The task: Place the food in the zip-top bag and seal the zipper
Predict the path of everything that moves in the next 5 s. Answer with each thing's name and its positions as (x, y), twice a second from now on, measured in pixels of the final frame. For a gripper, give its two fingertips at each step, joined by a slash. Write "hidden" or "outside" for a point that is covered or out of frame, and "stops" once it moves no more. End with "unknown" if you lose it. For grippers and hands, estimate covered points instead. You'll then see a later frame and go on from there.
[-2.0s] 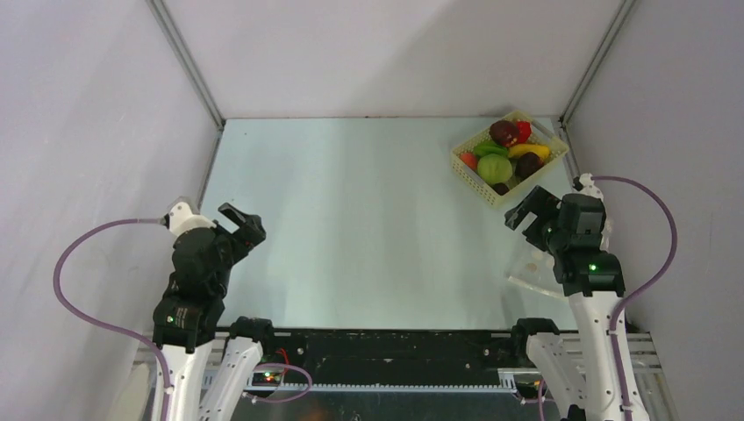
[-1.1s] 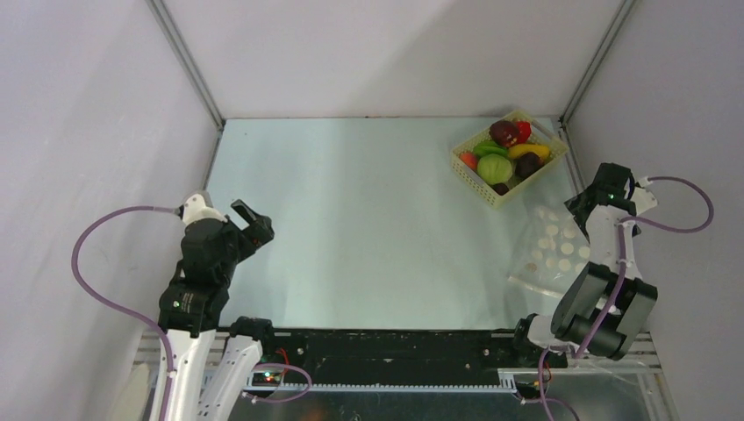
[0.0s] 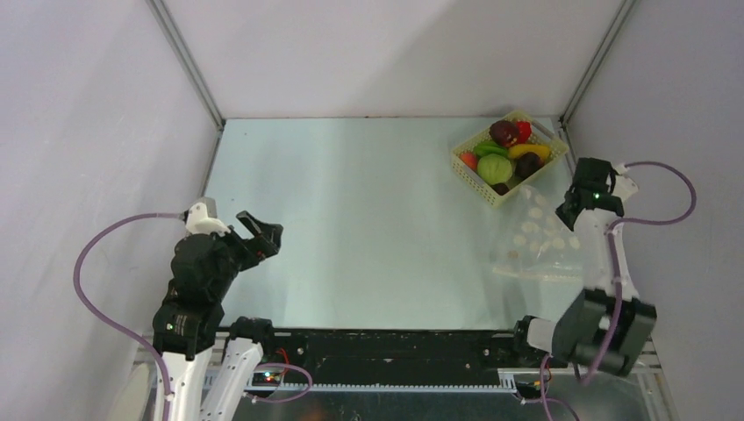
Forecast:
clear dotted zip-top bag: (537, 238) (475, 210) (416, 228) (414, 247) (409, 262) (410, 273) (410, 290) (407, 293) (408, 271) (400, 264) (399, 263)
left gripper: (239, 214)/(274, 227) (256, 215)/(302, 231) (331, 217)/(367, 249) (381, 217)/(398, 253) (365, 221)/(382, 252) (371, 233)/(387, 263) (386, 249)/(399, 276) (395, 258)/(401, 268) (390, 259)/(392, 264) (376, 264)/(378, 267) (374, 262)/(376, 265)
right gripper: (558, 212)/(563, 217) (475, 198)/(479, 204) (398, 205)/(401, 209) (396, 232)/(401, 235) (405, 237)/(410, 239) (405, 240)/(410, 242) (410, 243)/(415, 245) (409, 243)/(414, 245) (407, 224)/(441, 232) (465, 211)/(497, 240) (446, 241)/(468, 259)

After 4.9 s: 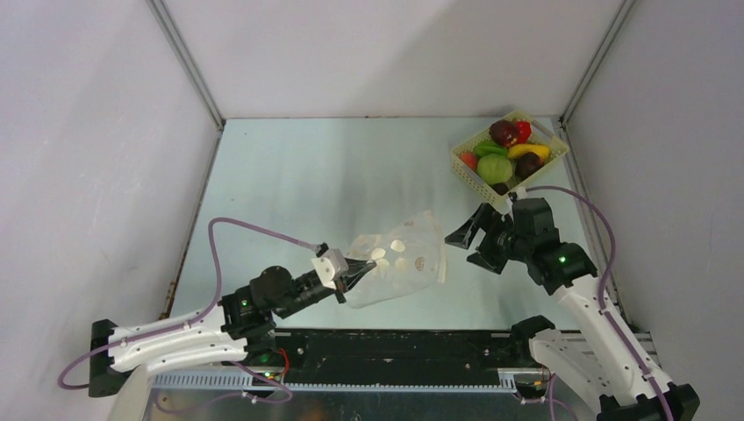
clear dotted zip-top bag: (399, 263) (400, 264) (400, 267) (406, 265) (430, 242) (409, 245) (400, 244) (383, 241) (362, 236) (342, 232) (329, 236)
left gripper: (374, 262)/(375, 265) (375, 263)/(376, 266) (378, 266)/(379, 270) (372, 255)/(385, 275) (361, 233)/(390, 258) (370, 226)/(396, 244) (371, 220)/(394, 239) (352, 222)/(368, 237) (325, 226)/(333, 236) (302, 227)/(306, 234) (315, 219)/(318, 223)
right gripper: (446, 241)/(468, 259) (445, 241)/(461, 260) (429, 253)/(447, 265) (433, 253)/(436, 257) (437, 234)/(439, 239) (412, 232)/(414, 236) (400, 231)/(403, 236) (396, 233)/(399, 238) (393, 235)/(395, 239) (378, 237)/(385, 247) (375, 236)/(393, 253)

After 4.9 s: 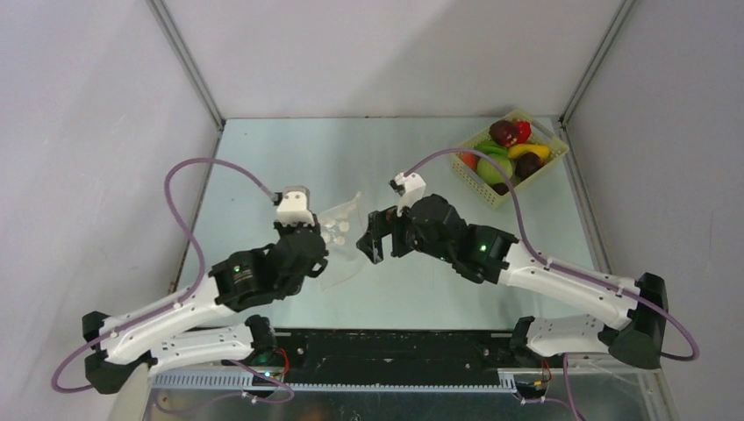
clear dotted zip-top bag: (334, 240) (315, 226) (311, 215) (348, 211) (366, 214) (370, 214) (371, 213) (369, 213) (365, 213) (366, 217) (366, 222)
light green cabbage: (495, 169) (495, 169) (495, 169) (495, 169) (495, 169) (495, 169) (498, 168) (502, 162) (446, 170) (405, 182) (373, 194)
left gripper: (316, 223)/(320, 228) (310, 206)/(314, 209) (315, 189)/(319, 191) (362, 182)/(366, 186) (366, 198)/(370, 201) (369, 205)/(372, 208) (369, 206)/(373, 209) (368, 209)/(371, 213) (365, 210)/(368, 213) (359, 212)/(362, 216) (352, 215)/(356, 220)
right gripper: (358, 244)/(377, 262) (425, 212)/(445, 225) (483, 184)/(501, 195) (495, 174)/(511, 184) (490, 158)/(509, 170) (482, 158)/(507, 169) (491, 160)/(509, 170) (501, 157)/(515, 168) (452, 171)/(467, 184) (413, 183)/(429, 196) (381, 194)/(396, 204)

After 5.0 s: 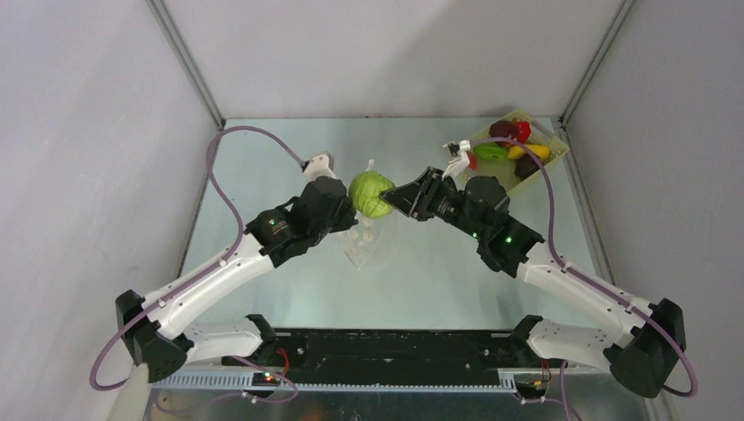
light green cabbage: (372, 194) (381, 209) (382, 219) (371, 236) (369, 249) (369, 247) (364, 247) (358, 246) stops
left gripper: (352, 215)/(356, 220) (356, 209)/(358, 212) (361, 206)/(363, 209) (365, 206)/(368, 209) (363, 206)/(365, 209) (354, 207)/(356, 211) (346, 206)/(348, 211) stops
right gripper: (380, 194)/(395, 205) (387, 208)/(401, 221) (383, 219)/(396, 236) (378, 222)/(389, 241) (399, 207)/(409, 228) (452, 186)/(465, 202) (483, 164)/(500, 178) (479, 155)/(496, 171) (472, 155)/(487, 172) (469, 154)/(484, 171) (479, 153)/(492, 170)

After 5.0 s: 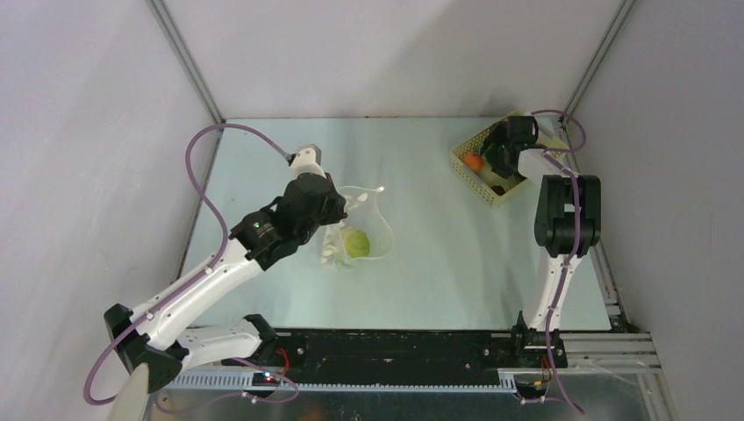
orange-red peach: (473, 163) (472, 163) (474, 168) (475, 170) (482, 165) (495, 153) (444, 173) (387, 227) (374, 229) (373, 219) (375, 233)
right gripper: (480, 153)/(493, 170) (478, 156)/(492, 171) (469, 162)/(483, 177) (471, 163)/(485, 178) (479, 156)/(494, 172) (489, 141)/(507, 158) (434, 165)/(457, 181) (377, 223)/(404, 232) (361, 225)/(387, 233) (359, 214)/(382, 223) (358, 218)/(380, 222)

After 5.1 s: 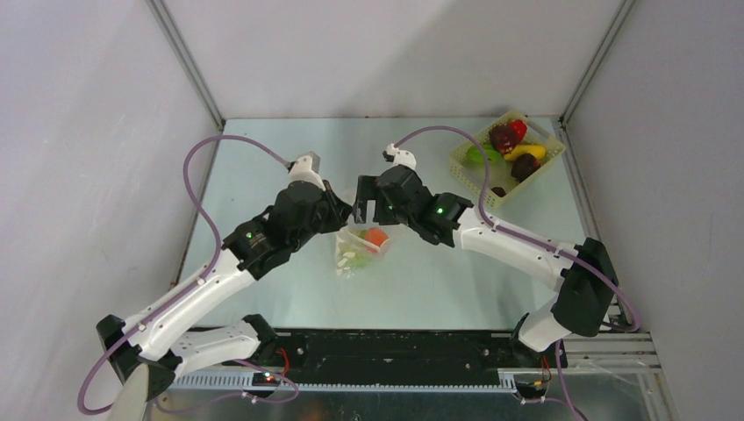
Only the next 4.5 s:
clear dotted zip-top bag: (367, 234) (367, 233) (368, 230) (364, 229) (362, 225) (364, 218) (369, 216) (368, 216) (364, 216) (361, 219)
light green cabbage: (358, 248) (358, 248) (358, 248) (354, 245) (353, 238) (355, 232) (361, 230) stops
dark red apple: (502, 137) (502, 137) hidden (502, 137) (502, 137) (502, 137) (501, 137) (506, 132) (515, 121) (501, 115)
left gripper: (350, 207)/(352, 210) (349, 207)/(351, 210) (348, 207)/(350, 210) (345, 205)/(348, 209) (350, 199)/(352, 203) (355, 193)/(358, 197) (357, 193)/(359, 196) (357, 195)/(359, 199) (356, 200)/(358, 203) (352, 208)/(354, 212)
right gripper: (357, 221)/(379, 223) (361, 208)/(376, 218) (439, 152)/(450, 169) (488, 152)/(506, 159) (494, 143)/(510, 158) (492, 138)/(507, 153) (491, 139)/(504, 154) (496, 135)/(508, 149) (505, 125)/(517, 139) (491, 124)/(505, 139)

